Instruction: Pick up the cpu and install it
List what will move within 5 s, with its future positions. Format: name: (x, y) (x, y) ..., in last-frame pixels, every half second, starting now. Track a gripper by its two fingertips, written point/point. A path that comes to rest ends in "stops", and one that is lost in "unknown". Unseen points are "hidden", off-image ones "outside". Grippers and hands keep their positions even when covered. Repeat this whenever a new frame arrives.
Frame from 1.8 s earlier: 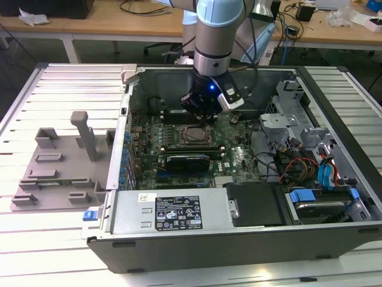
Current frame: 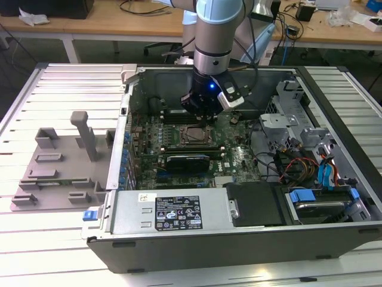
gripper: (202, 126)/(202, 126) (202, 126)/(202, 126) (202, 126)/(202, 126) (202, 127)/(202, 127) (202, 128)/(202, 128) (203, 127)/(202, 127) (203, 123)/(203, 123) (204, 119)/(204, 119) (203, 117)/(203, 117) (197, 115)/(197, 115) (192, 117)/(192, 117)

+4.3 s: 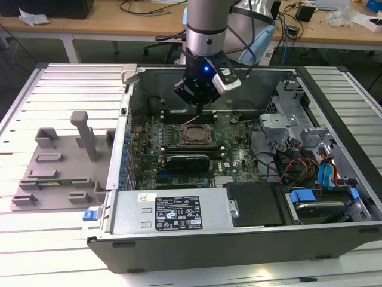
gripper: (199, 115)/(199, 115) (194, 116)/(194, 116) (191, 118)/(191, 118) (192, 119)/(192, 119) (195, 120)/(195, 120) (197, 122)/(196, 122) (198, 124)/(197, 124) (199, 124)/(198, 124) (200, 124)/(200, 124) stops

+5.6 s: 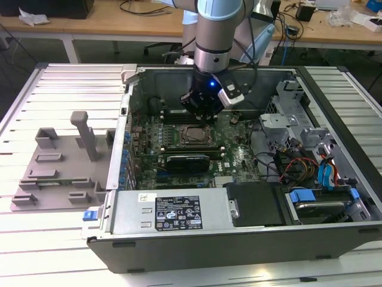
gripper: (201, 127)/(201, 127) (201, 125)/(201, 125) (202, 124)/(202, 124) (203, 129)/(202, 129) (203, 132)/(203, 132) (204, 129)/(204, 129) (205, 124)/(204, 124) (205, 122)/(205, 122) (205, 120)/(205, 120) (206, 118)/(206, 118) (206, 114)/(206, 114)

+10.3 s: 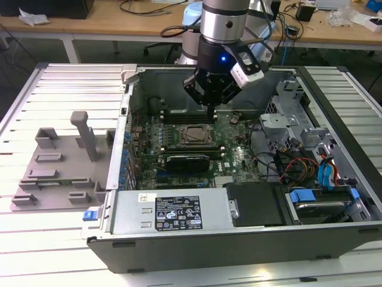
gripper: (208, 119)/(208, 119) (209, 122)/(209, 122) (209, 125)/(208, 125) (207, 121)/(207, 121) (206, 118)/(206, 118) (205, 120)/(205, 120) (205, 122)/(205, 122) (205, 123)/(205, 123) (205, 124)/(205, 124) (205, 126)/(205, 126) (204, 131)/(204, 131)

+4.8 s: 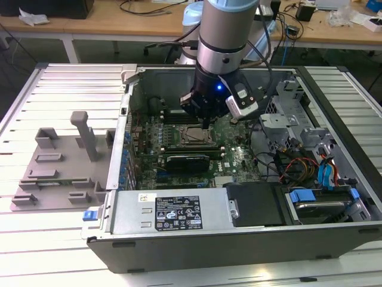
gripper: (205, 128)/(204, 128) (201, 134)/(201, 134) (195, 140)/(194, 140) (187, 144)/(186, 144) (183, 147)/(183, 147) (181, 149)/(181, 149) (179, 147)/(179, 147) (178, 145)/(178, 145) (179, 145)/(178, 145) (183, 140)/(182, 140) (192, 141)/(192, 141)

